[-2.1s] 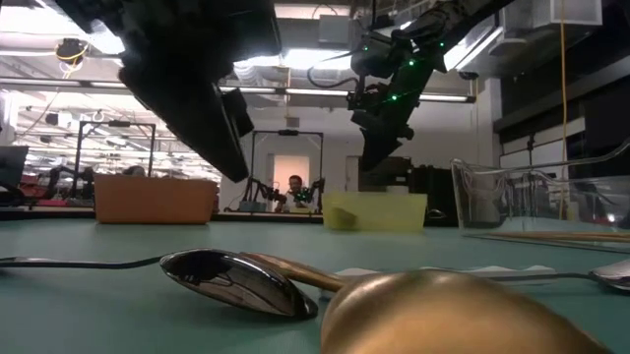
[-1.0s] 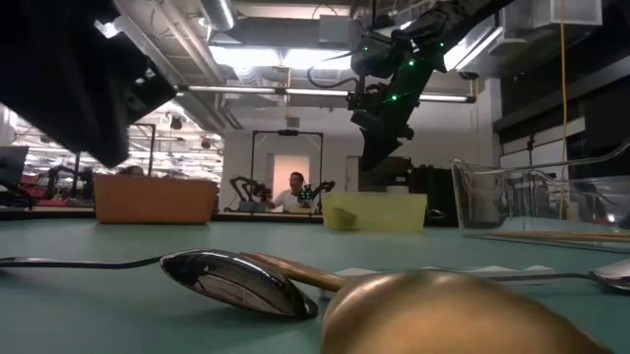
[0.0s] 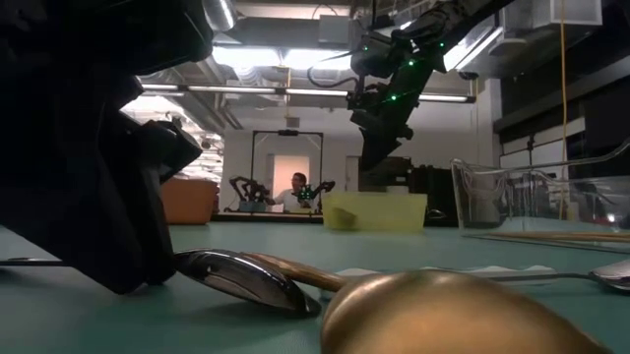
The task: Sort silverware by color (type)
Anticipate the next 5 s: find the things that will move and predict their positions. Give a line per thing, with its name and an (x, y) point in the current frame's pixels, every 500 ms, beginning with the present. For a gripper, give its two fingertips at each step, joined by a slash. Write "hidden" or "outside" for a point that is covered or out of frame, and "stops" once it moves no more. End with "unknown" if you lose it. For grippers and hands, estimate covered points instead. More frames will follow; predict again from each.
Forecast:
silver spoon: (180, 275) (180, 275) (179, 256) (174, 187) (169, 119) (168, 68) (178, 90) (185, 110) (175, 126) (172, 172) hidden
gold spoon: (431, 313) (431, 313) (440, 313) (443, 312) (446, 311) stops
robot's left gripper: (151, 292)/(126, 299) (146, 295)/(121, 303) (135, 300)/(130, 302) (104, 206)/(101, 205) (165, 78)/(164, 77) (187, 72)/(187, 71) (187, 91)/(187, 91) (178, 112)/(178, 112) (180, 125)/(180, 125) (174, 166)/(174, 167) (166, 184)/(167, 185)
robot's right gripper: (363, 165)/(367, 165) (363, 165)/(367, 165) (363, 165)/(367, 165) (363, 165)/(367, 165) (363, 165)/(367, 165) (362, 165)/(366, 165) (348, 158)/(351, 158) (340, 148)/(342, 149) (334, 140)/(337, 142) stops

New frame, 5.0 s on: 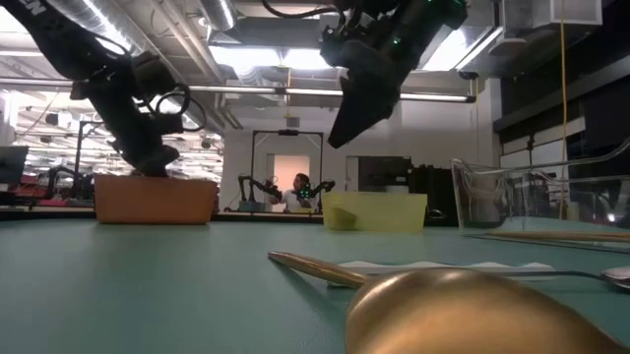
robot's left gripper: (166, 184)/(167, 185) (165, 187)/(166, 187) (163, 198)/(164, 198) (163, 198)/(164, 198) (162, 198)/(165, 199) (162, 197)/(165, 199) (162, 197)/(165, 199) (164, 196)/(166, 197) (169, 185)/(172, 186) (184, 153)/(187, 154) (201, 145)/(202, 144)
robot's right gripper: (331, 138)/(334, 140) (318, 127)/(321, 130) (318, 127)/(321, 130) (318, 127)/(321, 130) (318, 127)/(321, 130) (317, 127)/(321, 130) (317, 124)/(321, 128) (319, 110)/(322, 115) (356, 122)/(358, 127) (375, 112)/(375, 119) (449, 72)/(440, 87)

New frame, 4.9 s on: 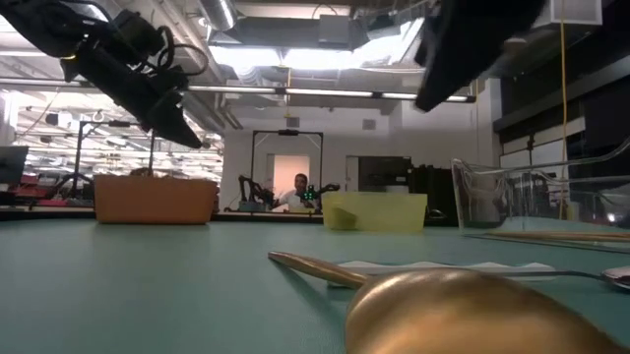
silver spoon with white handle: (494, 272) (494, 272) (494, 272) (494, 272) (494, 272) (490, 270) (489, 268) (497, 152) (476, 104) (456, 74) (432, 112)
robot's left gripper: (198, 145)/(200, 145) (207, 142)/(208, 141) (211, 139)/(211, 139) (211, 138)/(211, 138) (211, 138)/(211, 138) (211, 139)/(211, 138) (211, 139)/(211, 138) (211, 138)/(211, 138) (212, 137)/(212, 136) (223, 122)/(223, 121) (227, 115)/(226, 114)
robot's right gripper: (421, 85)/(416, 97) (568, 55)/(541, 77) (585, 223)/(556, 223) (555, 264)/(533, 257) (570, 274)/(545, 266) (561, 276)/(558, 275) (555, 269)/(554, 269) (508, 149)/(508, 149) (475, 85)/(475, 85) (464, 68)/(464, 68) (425, 114)/(426, 114)

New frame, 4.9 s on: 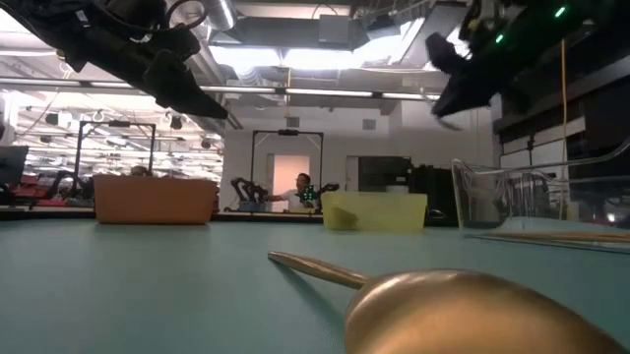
silver spoon with white handle: (441, 110) (396, 119) (388, 148) (374, 150) (369, 160) (366, 166) (362, 179) (361, 187) (360, 186) hidden hidden
robot's right gripper: (438, 107)/(438, 107) (393, 112)/(393, 112) (392, 143)/(392, 143) (367, 145)/(367, 145) (377, 163)/(377, 163) (379, 169)/(379, 169) (369, 176)/(369, 176) (368, 187)/(368, 187) stops

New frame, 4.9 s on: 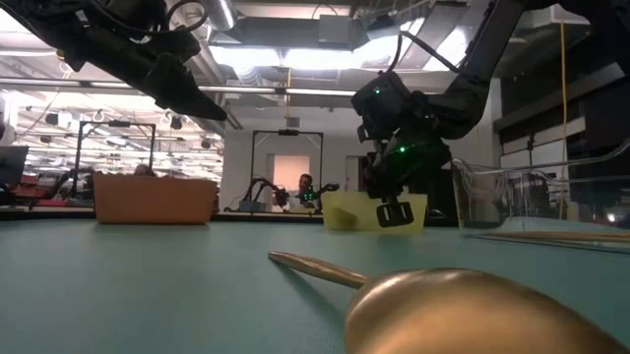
robot's right gripper: (367, 186)/(367, 189) (364, 187)/(365, 190) (359, 181)/(359, 185) (339, 150)/(339, 154) (279, 92)/(279, 97) (246, 81)/(246, 88) (251, 110)/(252, 119) (256, 111)/(258, 120) (307, 126)/(310, 133) (302, 91)/(304, 99) (290, 58)/(307, 91)

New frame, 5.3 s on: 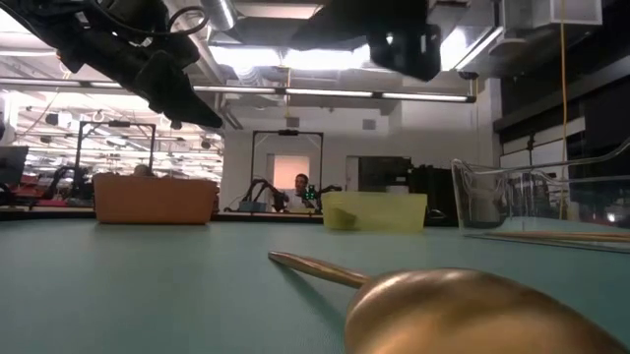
gold spoon: (449, 311) (449, 311) (449, 311) (449, 311) (454, 311) (465, 311) (469, 312) (467, 312) (471, 312) (473, 310) (467, 303)
robot's right gripper: outside/(289, 26) outside/(305, 9) (279, 99)/(304, 128) (292, 199)/(317, 215) (293, 259)/(316, 266) (302, 269)/(322, 271) (312, 273)/(322, 275) (268, 259)/(282, 266) (283, 273)/(300, 284) (273, 266)/(289, 277) (275, 265)/(276, 266)

